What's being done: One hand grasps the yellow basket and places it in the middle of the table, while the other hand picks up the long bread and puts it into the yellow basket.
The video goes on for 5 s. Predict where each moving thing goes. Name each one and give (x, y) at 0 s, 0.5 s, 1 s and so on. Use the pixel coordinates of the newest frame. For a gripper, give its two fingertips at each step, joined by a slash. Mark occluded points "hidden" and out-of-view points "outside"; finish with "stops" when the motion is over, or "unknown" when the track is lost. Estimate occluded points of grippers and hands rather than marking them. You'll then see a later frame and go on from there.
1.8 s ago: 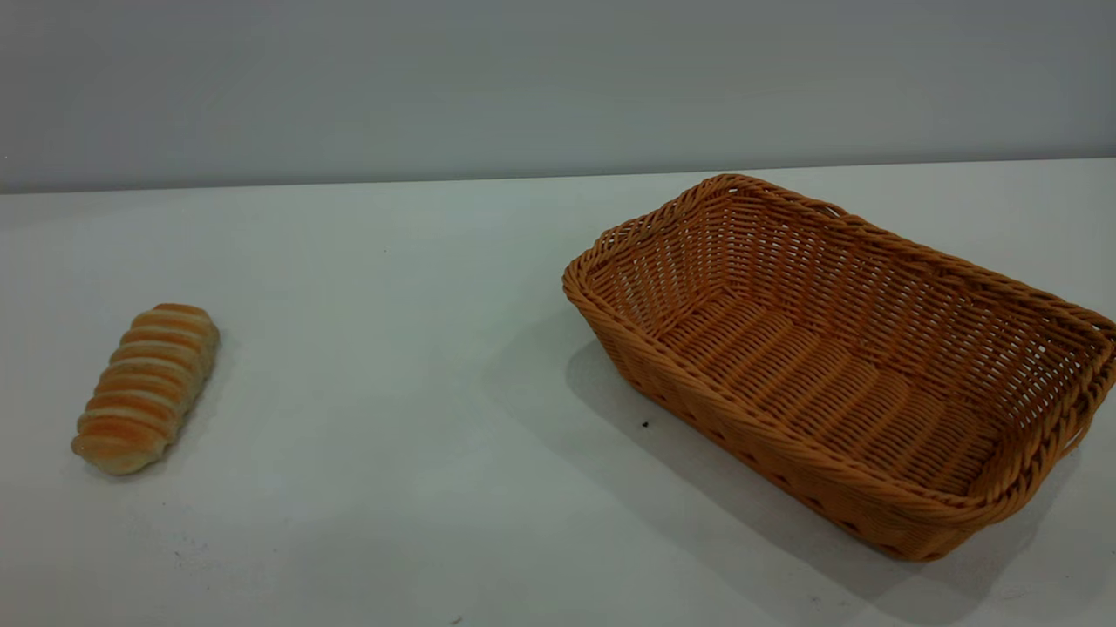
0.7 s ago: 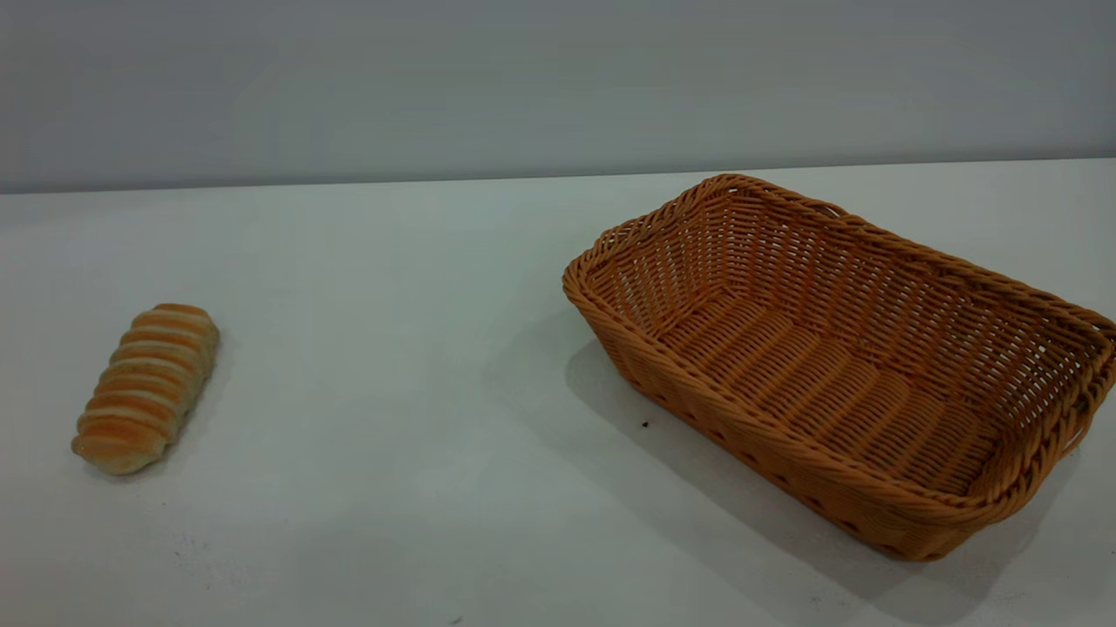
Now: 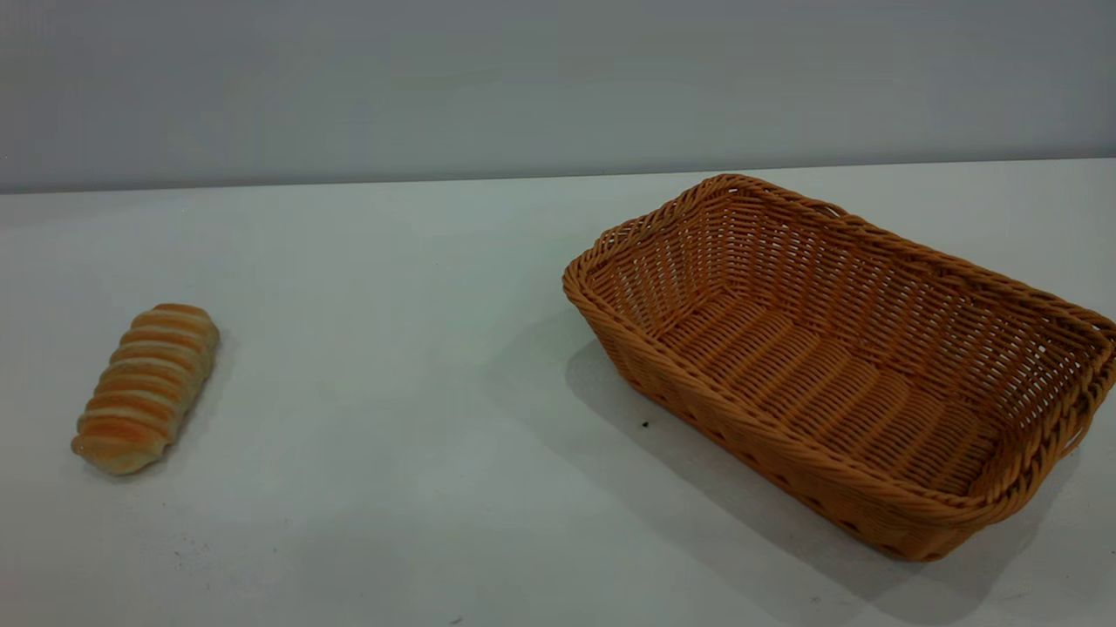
orange wicker basket: (840, 366) (840, 366) (840, 366) (840, 366) (840, 366) (840, 366) (839, 367) (773, 392) (690, 393) (607, 391) (530, 388)
robot's right gripper: outside outside outside outside (1014, 369)/outside (988, 421)/(1095, 440) (983, 468)/(1066, 480) (992, 432)/(1000, 433) (860, 345)/(867, 346) (767, 385)/(774, 386) (713, 388)/(777, 392)

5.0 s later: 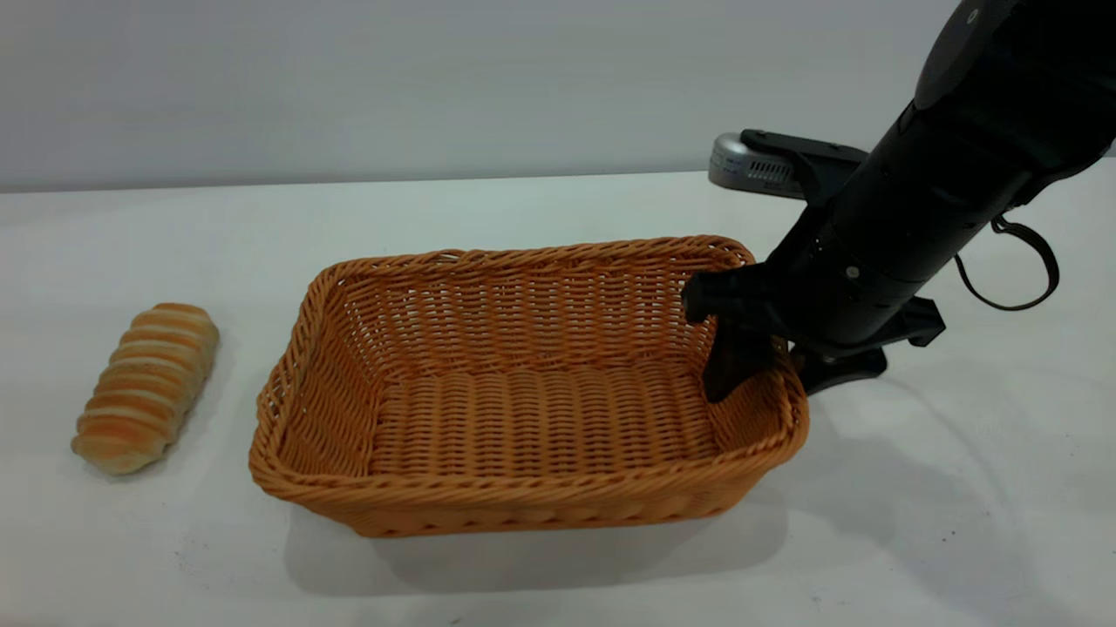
long striped bread: (147, 388) (147, 388) (147, 388) (147, 388) (145, 375) (137, 289) (149, 228) (264, 294) (380, 360) (453, 402) (453, 402)
robot's left gripper: outside outside/(13, 302) (53, 296)/(138, 297) (77, 332)/(153, 329) (129, 390)/(196, 389) (154, 398)/(164, 398) (182, 168)/(194, 167) (456, 238)/(467, 240) (473, 336)/(522, 350) (358, 152)/(434, 192) outside
robot's right gripper: (717, 386)/(774, 390) (739, 355)/(819, 334) (793, 234)/(857, 217) (908, 40)/(975, 26) outside outside outside outside outside outside outside

